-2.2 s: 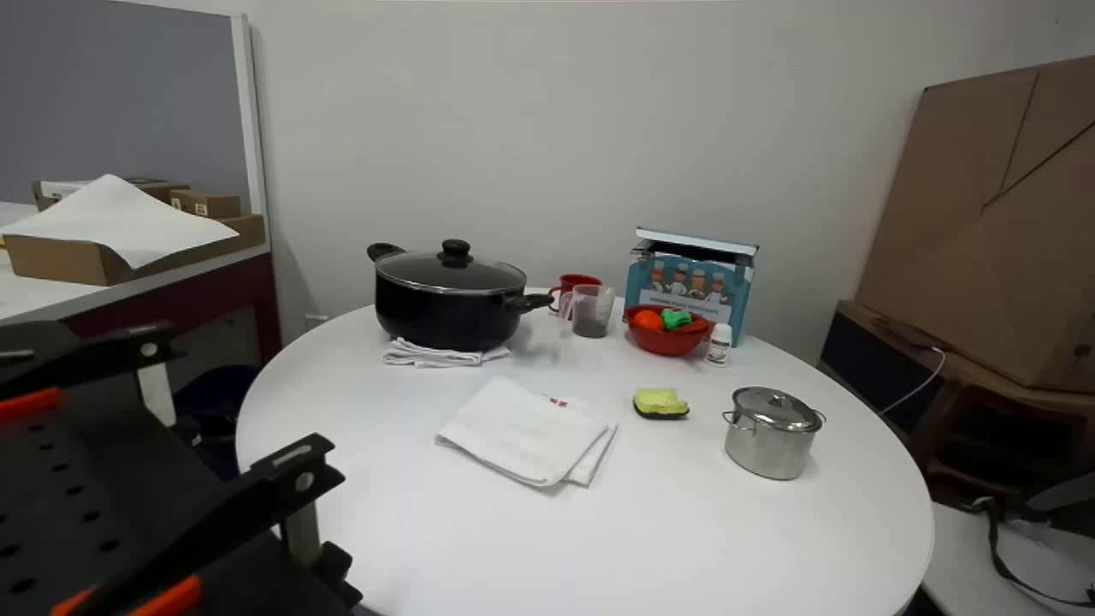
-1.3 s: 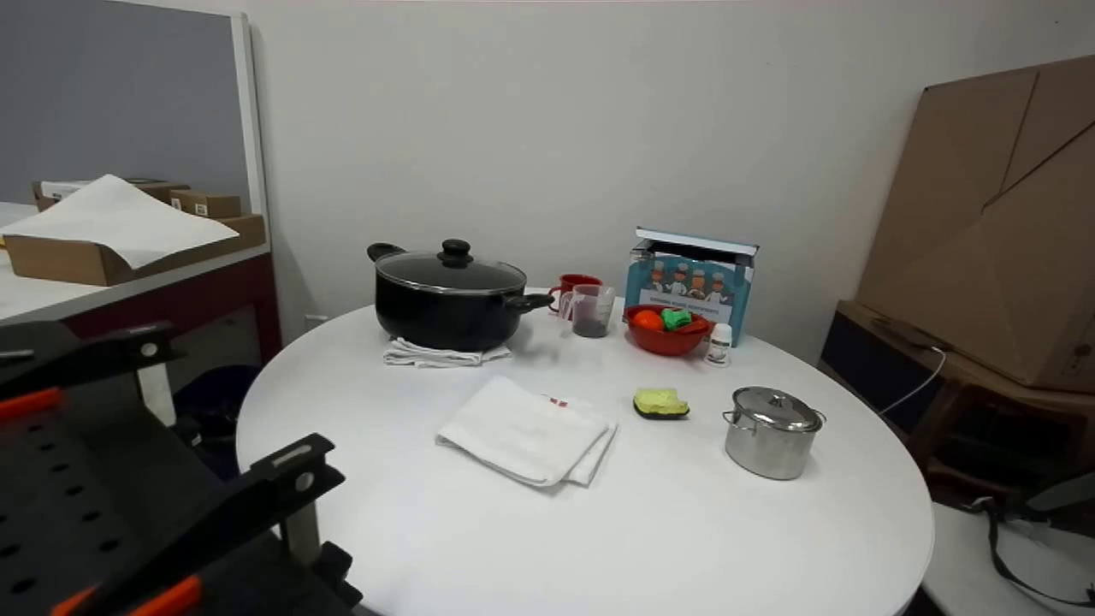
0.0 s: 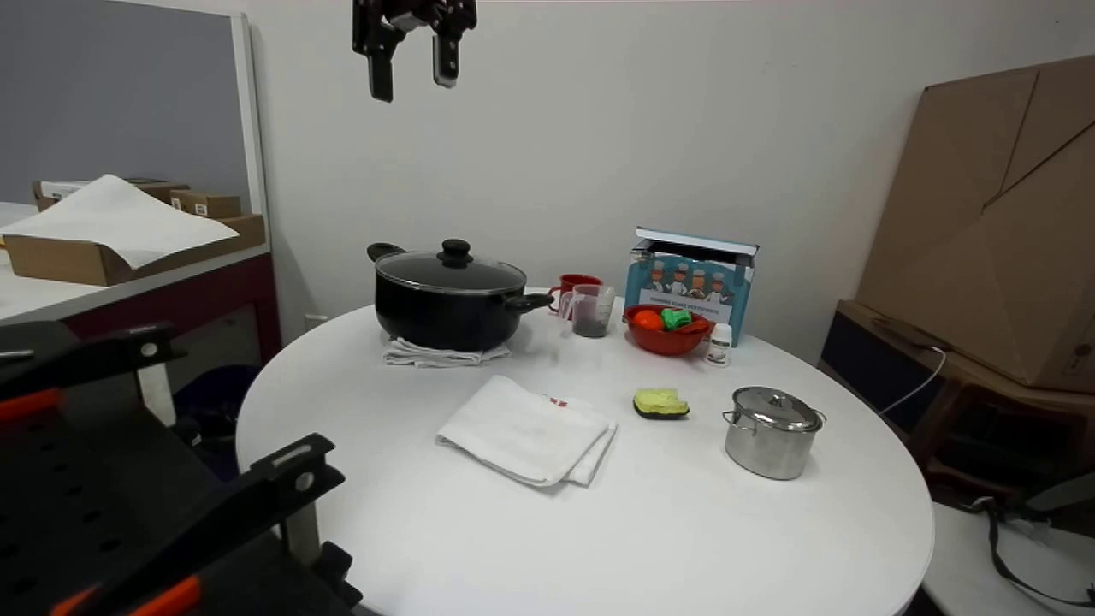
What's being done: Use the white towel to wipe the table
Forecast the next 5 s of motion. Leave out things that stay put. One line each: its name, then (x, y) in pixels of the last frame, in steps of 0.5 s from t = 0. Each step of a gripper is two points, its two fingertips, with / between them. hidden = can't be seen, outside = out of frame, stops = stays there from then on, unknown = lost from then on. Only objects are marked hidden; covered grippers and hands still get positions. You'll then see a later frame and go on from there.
white towel with red marks: (527, 431) (527, 431) (527, 431) (527, 431) (527, 431) (527, 431) (527, 431) (527, 431) (527, 431) (506, 410) (445, 378)
gripper: (449, 87)/(390, 102) (509, 136)/(449, 134) (547, 233)/(486, 219) (600, 284)/(539, 269) (578, 332)/(523, 316) (557, 352)/(500, 336) (551, 374)/(488, 359) (563, 415)/(496, 401) (550, 437)/(512, 428) (515, 414)/(511, 413) (452, 382)/(448, 381)

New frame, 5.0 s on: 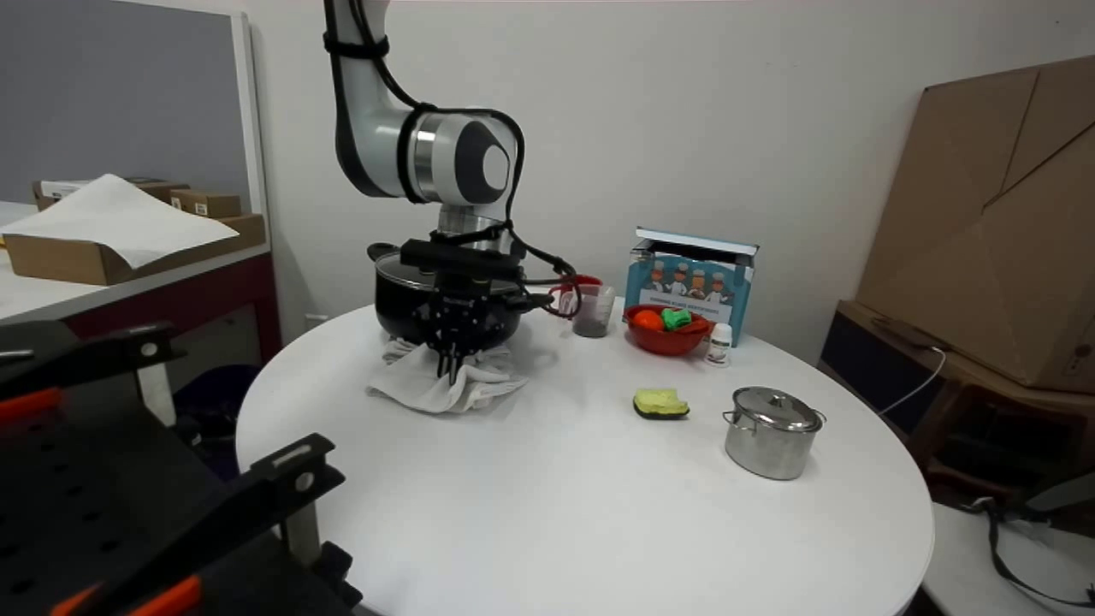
white towel with red marks: (445, 378) (523, 399) (643, 431) (579, 412) (521, 390) (542, 416) (571, 477) (607, 550) (660, 555) (556, 458) (468, 409)
yellow-green sponge: (660, 404) (678, 406) (715, 411) (717, 412) (717, 412) (717, 412) (717, 412) (717, 412) hidden (717, 412) (717, 412)
gripper: (452, 382)/(448, 381) (537, 398)/(533, 397) (652, 417)/(647, 415) (582, 414)/(578, 412) (507, 384)/(504, 383) (556, 412)/(553, 410) (575, 472)/(570, 470) (604, 535)/(599, 531) (685, 527)/(679, 523) (568, 438)/(563, 436) (456, 387)/(452, 386)

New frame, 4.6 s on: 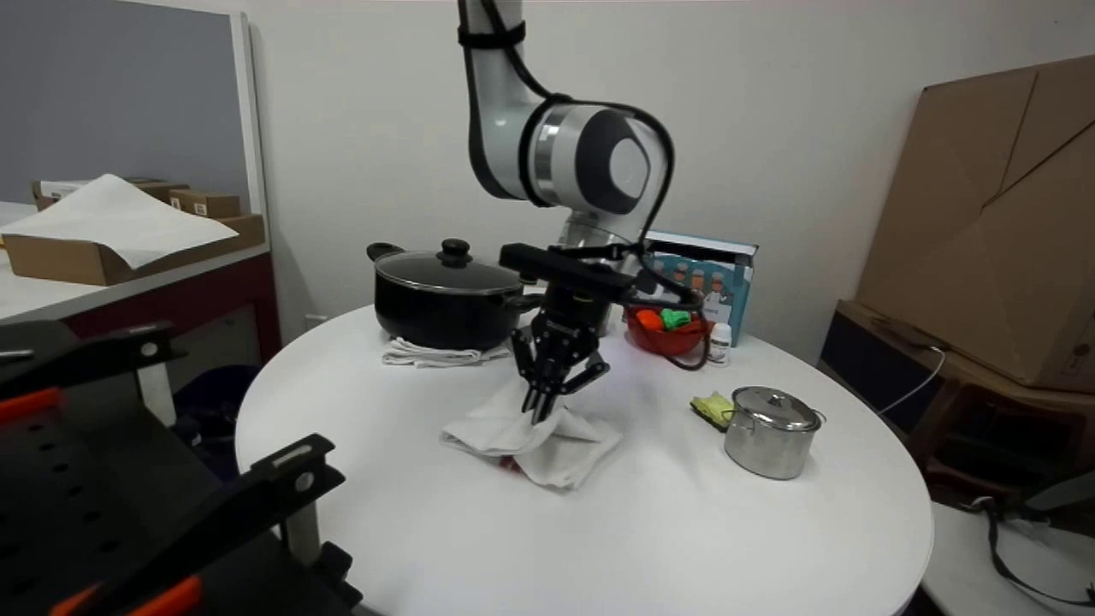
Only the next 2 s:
white towel with red marks: (530, 436) (452, 403) (409, 378) (544, 409) (616, 460)
gripper: (540, 425)/(536, 423) (438, 381)/(434, 380) (418, 375)/(413, 374) (559, 401)/(554, 400) (623, 446)/(618, 444)

